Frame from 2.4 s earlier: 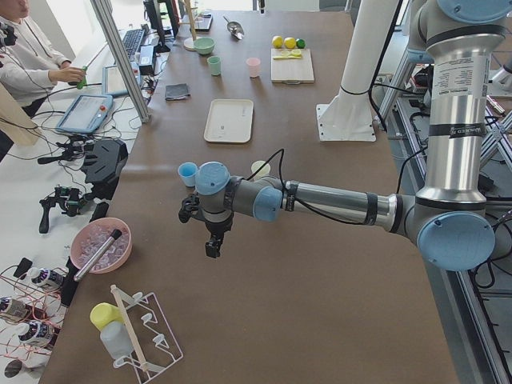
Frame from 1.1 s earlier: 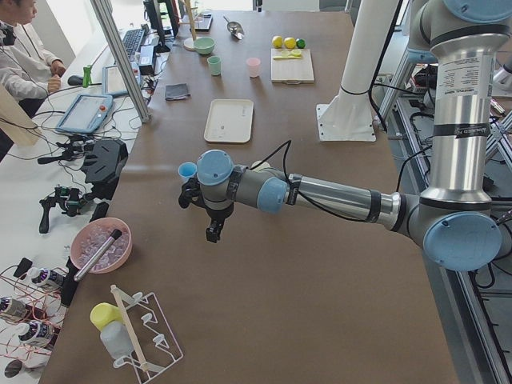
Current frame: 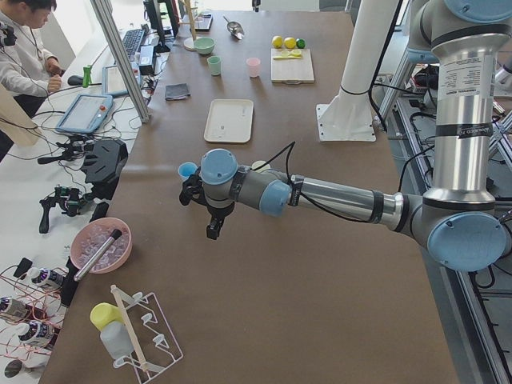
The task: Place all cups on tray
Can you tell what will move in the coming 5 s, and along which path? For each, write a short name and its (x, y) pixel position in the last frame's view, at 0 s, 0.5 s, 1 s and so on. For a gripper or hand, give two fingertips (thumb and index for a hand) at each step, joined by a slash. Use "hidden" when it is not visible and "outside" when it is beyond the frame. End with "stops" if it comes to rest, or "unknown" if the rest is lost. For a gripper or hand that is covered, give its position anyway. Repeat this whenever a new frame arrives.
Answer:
pale yellow cup: (261, 173) (261, 173) (261, 173) (261, 173) (261, 173) (261, 173) (261, 173) (261, 173) (261, 173) (256, 166) (245, 150)
pink cup: (254, 67) (254, 67) (254, 67) (254, 67) (254, 67) (252, 68) (246, 72) (242, 80) (241, 90) (240, 97) hidden
hand on the left: (59, 76)/(61, 81) (59, 76)/(61, 81) (59, 77)/(61, 81) (59, 77)/(61, 81) (59, 77)/(61, 81) (59, 77)/(61, 81) (59, 77)/(61, 81) (55, 64)/(58, 67) (49, 43)/(53, 45) (42, 27)/(47, 28) (36, 19)/(40, 20)
hand on the right: (58, 64)/(59, 72) (59, 64)/(60, 72) (61, 65)/(61, 73) (62, 65)/(62, 73) (62, 64)/(62, 72) (63, 64)/(63, 72) (66, 63)/(67, 71) stops
robot's left gripper: (216, 234)/(227, 210) (216, 218)/(225, 194) (213, 195)/(219, 173) (213, 181)/(218, 160) (215, 176)/(219, 156) (222, 174)/(224, 154) (242, 177)/(243, 158) (254, 182)/(256, 165) (258, 184)/(259, 172) (260, 167)/(260, 166) (243, 139)/(244, 139)
robot's right gripper: (257, 13)/(254, 8) (259, 15)/(256, 14) (255, 33)/(253, 31) (253, 54)/(252, 50) (254, 62)/(253, 58) (254, 65)/(254, 64) (249, 67)/(249, 67) (239, 78)/(239, 78) (239, 91)/(240, 91) (240, 94)/(241, 94) (235, 83)/(237, 79)

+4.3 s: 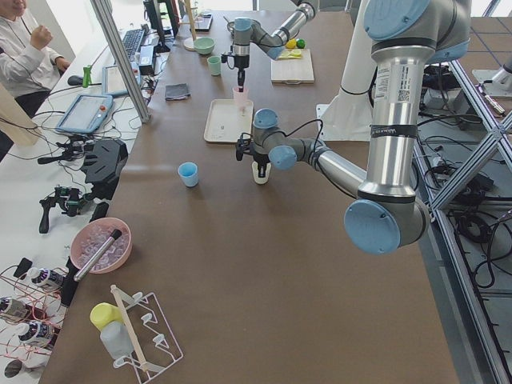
blue cup: (188, 174) (188, 174) (188, 174) (188, 174) (188, 174) (188, 174) (188, 174) (189, 174) (190, 173) (190, 170) (193, 165)
pale yellow cup: (261, 173) (250, 156) (238, 139) (227, 123) hidden hidden hidden (226, 122) stops
green cup: (214, 66) (214, 66) (214, 66) (214, 66) (215, 66) (216, 66) (217, 66) (214, 75) (216, 84) (220, 93) (222, 99)
hand on the left: (45, 30)/(50, 31) (39, 22)/(43, 23) (32, 15)/(36, 14) (26, 8)/(29, 6) (31, 10)/(35, 9) (36, 14)/(41, 13) (41, 17)/(47, 16) (33, 15)/(31, 12) (29, 13)/(26, 10) (27, 12)/(24, 8) (26, 10)/(24, 6)
robot's left gripper: (261, 175)/(261, 174) (251, 150)/(251, 150) (236, 129)/(236, 129) (229, 127)/(230, 126) (224, 126)/(225, 122) (214, 130)/(215, 115) (190, 162)/(197, 147) (180, 189)/(188, 172) (179, 188)/(185, 171) (184, 183)/(189, 172) (188, 166)/(188, 166)
robot's right gripper: (241, 94)/(241, 94) (238, 91)/(239, 88) (229, 69)/(231, 64) (221, 58)/(223, 52) (215, 59)/(218, 53) (217, 62)/(219, 58) (219, 62)/(219, 62) (216, 70)/(216, 70) (220, 86)/(220, 86) (224, 93)/(225, 92) (216, 81)/(222, 76)

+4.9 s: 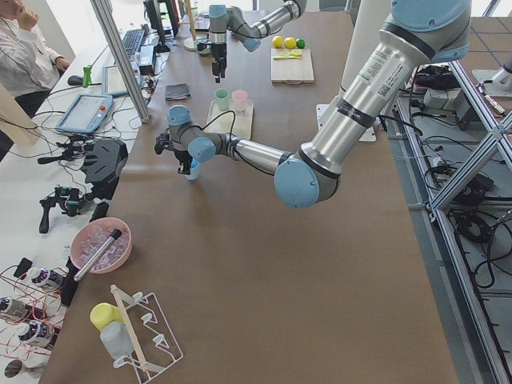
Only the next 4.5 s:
blue cup: (191, 169) (198, 154) (206, 138) (211, 126) (210, 126) hidden hidden (210, 126) stops
hand on the left: (26, 10)/(23, 6) (27, 10)/(25, 4) (28, 9)/(28, 2) (33, 12)/(34, 5) (49, 30)/(53, 29) outside outside outside outside outside
robot's left gripper: (188, 177)/(189, 174) (199, 135)/(199, 135) (210, 123)/(210, 123) (207, 127)/(208, 119) (202, 136)/(204, 120) (200, 167)/(209, 149) (197, 215)/(212, 195) (211, 236)/(224, 213) (214, 238)/(226, 215) (217, 234)/(229, 211)
robot's right gripper: (219, 85)/(223, 81) (215, 73)/(219, 68) (215, 68)/(219, 63) (214, 66)/(219, 61) (212, 54)/(217, 50) (219, 30)/(221, 25) (239, 14)/(239, 9) (248, 9)/(247, 4) (248, 3)/outside (253, 1)/outside

